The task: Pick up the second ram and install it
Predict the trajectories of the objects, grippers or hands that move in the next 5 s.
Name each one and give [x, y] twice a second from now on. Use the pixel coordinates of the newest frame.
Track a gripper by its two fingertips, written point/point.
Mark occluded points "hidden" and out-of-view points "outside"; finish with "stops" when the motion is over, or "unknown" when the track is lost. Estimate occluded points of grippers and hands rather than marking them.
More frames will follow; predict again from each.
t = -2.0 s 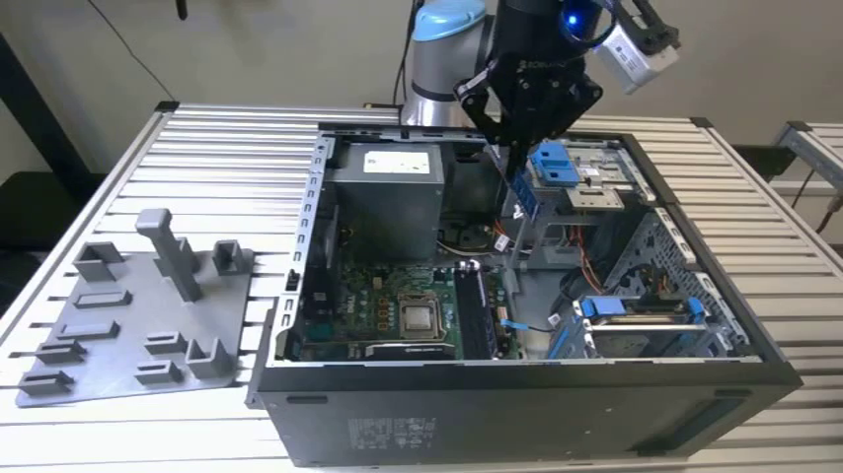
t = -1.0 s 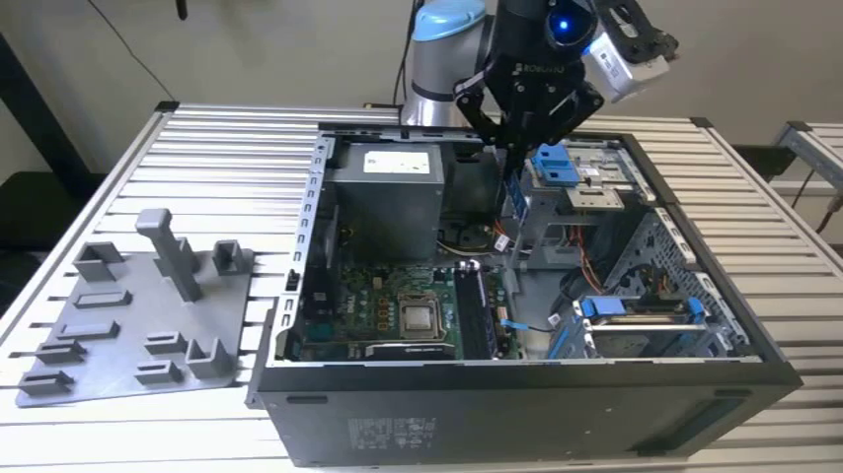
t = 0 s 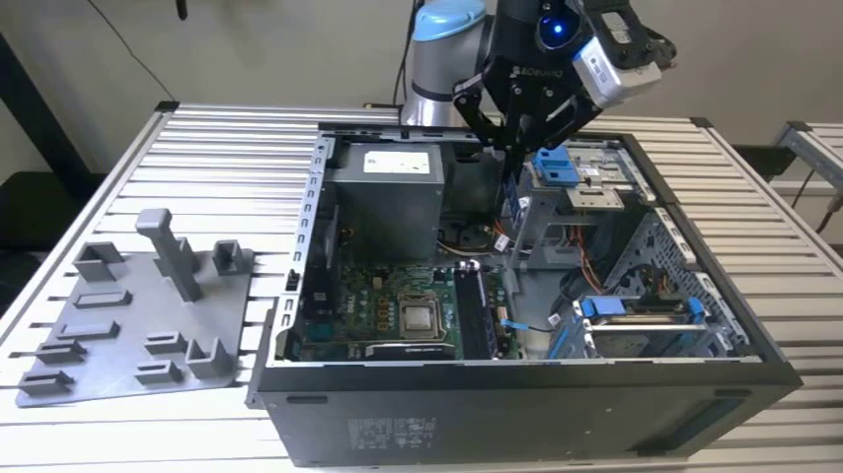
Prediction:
RAM stick with white label: [510, 180] [510, 183] [509, 188] [507, 195] [504, 202] [503, 210] [501, 217] [499, 225] [498, 234] [497, 241] [496, 247]
gripper: [510, 177]/[506, 177] [510, 179]/[506, 179] [509, 184]/[505, 184] [508, 191]/[504, 191] [507, 198]/[503, 197] [505, 204]/[501, 204] [504, 211]/[500, 211] [502, 218]/[498, 217] [501, 224]/[497, 224] [500, 230]/[496, 230] [500, 235]/[496, 235]

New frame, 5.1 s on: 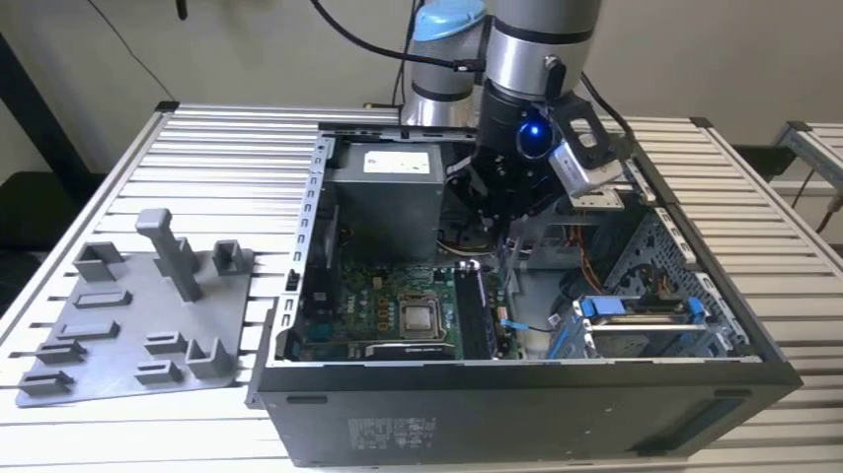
RAM stick with white label: [495, 248] [489, 255] [484, 261] [483, 268] [483, 277] [480, 285] [478, 291] [474, 296] [472, 301] stops
gripper: [500, 237]/[496, 237] [494, 243]/[491, 243] [488, 250]/[484, 250] [487, 257]/[483, 257] [486, 266]/[483, 266] [485, 276]/[481, 276] [482, 282]/[478, 282] [479, 286]/[475, 286] [475, 291]/[472, 291] stops

